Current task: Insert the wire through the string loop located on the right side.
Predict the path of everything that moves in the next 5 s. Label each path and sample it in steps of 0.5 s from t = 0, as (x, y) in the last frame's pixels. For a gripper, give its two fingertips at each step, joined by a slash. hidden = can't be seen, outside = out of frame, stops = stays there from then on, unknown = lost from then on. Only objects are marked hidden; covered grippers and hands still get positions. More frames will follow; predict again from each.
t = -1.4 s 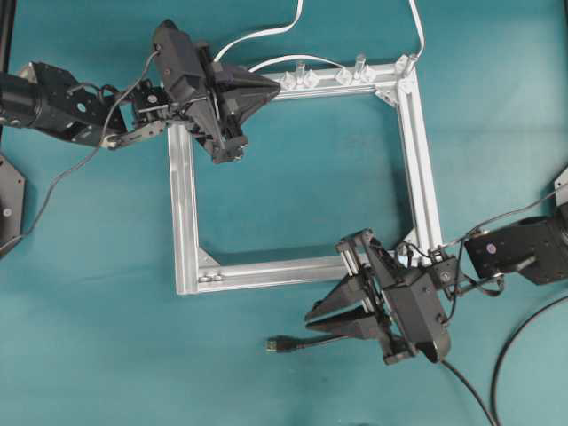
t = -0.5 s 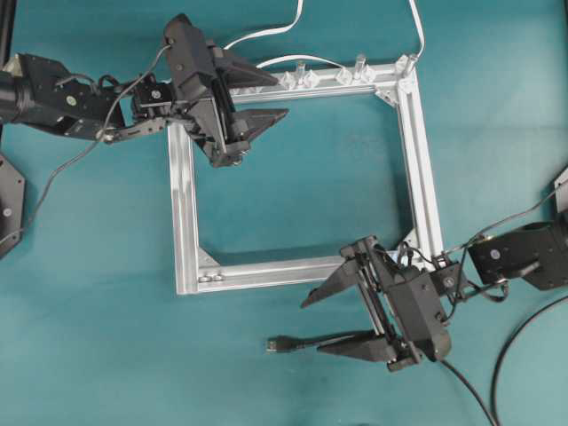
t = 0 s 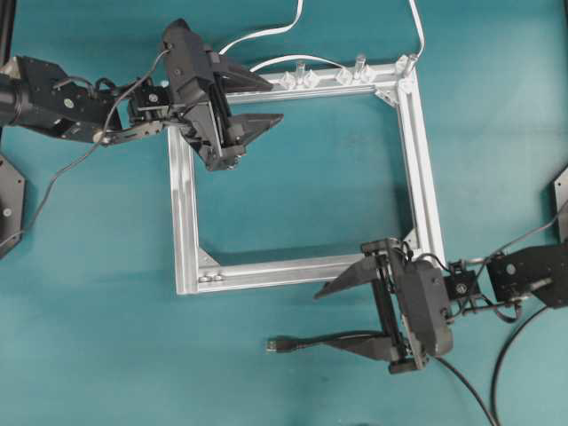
black USB cable: (442, 360) (442, 360) (442, 360) (443, 359) (446, 355) (449, 350) (452, 347) (456, 349) (473, 344) (507, 331) (515, 333)
robot's left gripper: (267, 80)/(283, 125) (267, 80)/(283, 125) (268, 82)/(284, 128) (269, 86)/(284, 132) (269, 87)/(284, 133) (269, 88)/(284, 133) (269, 88)/(284, 134) (268, 90)/(283, 135) (268, 91)/(283, 136) (265, 95)/(279, 140) (265, 95)/(279, 139)
robot's right gripper: (327, 354)/(315, 297) (331, 365)/(318, 309) (321, 374)/(310, 323) (324, 373)/(314, 324) (322, 349)/(321, 346) (326, 346)/(325, 342) (330, 345)/(329, 342) (329, 351)/(328, 347) (337, 344)/(336, 340) (386, 339)/(385, 335) (440, 320)/(438, 316)

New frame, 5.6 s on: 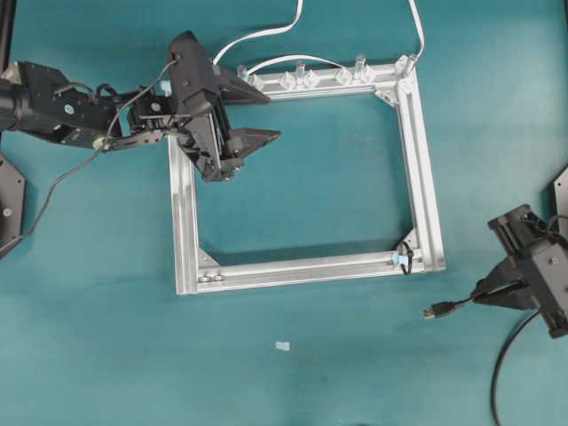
black USB cable: (518, 330) (519, 329) (525, 324) (527, 321) (527, 321) (527, 321) (527, 321) (534, 309) (545, 289) (528, 287) (521, 288)
robot's right gripper: (476, 304)/(474, 300) (472, 284)/(470, 280) (473, 253)/(472, 249) (475, 250)/(474, 246) (475, 250)/(474, 246) (475, 250)/(474, 246) (474, 251)/(473, 247) (463, 251)/(462, 248) (442, 254)/(441, 250) (416, 259)/(415, 256) (409, 260)/(408, 256)

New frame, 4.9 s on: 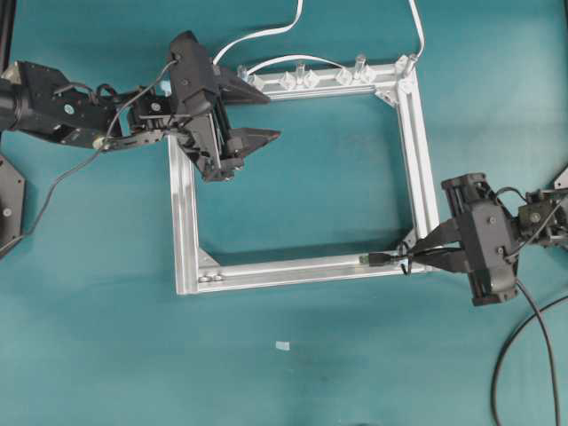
robot's left gripper: (265, 95)/(279, 139) (265, 95)/(279, 139) (278, 153)/(286, 200) (275, 224)/(281, 270) (283, 233)/(288, 279) (316, 238)/(323, 284) (358, 241)/(363, 289) (374, 239)/(380, 286) (379, 252)/(381, 269) stops

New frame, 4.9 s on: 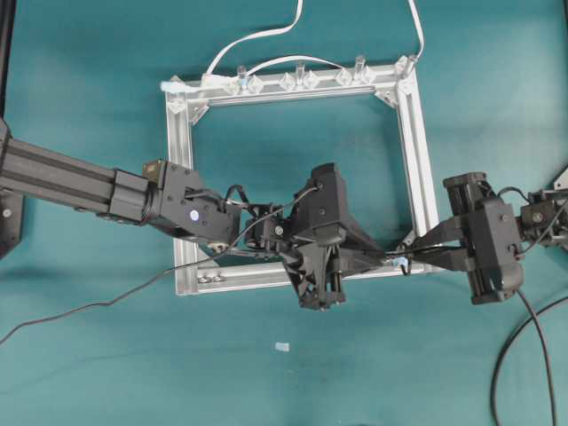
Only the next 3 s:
black USB cable: (517, 288) (515, 296) (495, 294) (476, 293) (441, 294) (416, 281) (404, 271)
robot's left gripper: (378, 252)/(380, 269) (377, 252)/(379, 270) (372, 253)/(374, 271) (345, 248)/(346, 266) (274, 244)/(275, 262) (211, 242)/(212, 259) (155, 252)/(157, 269)
robot's right gripper: (412, 258)/(411, 254) (415, 269)/(410, 243) (430, 283)/(418, 231) (445, 279)/(433, 227) stops

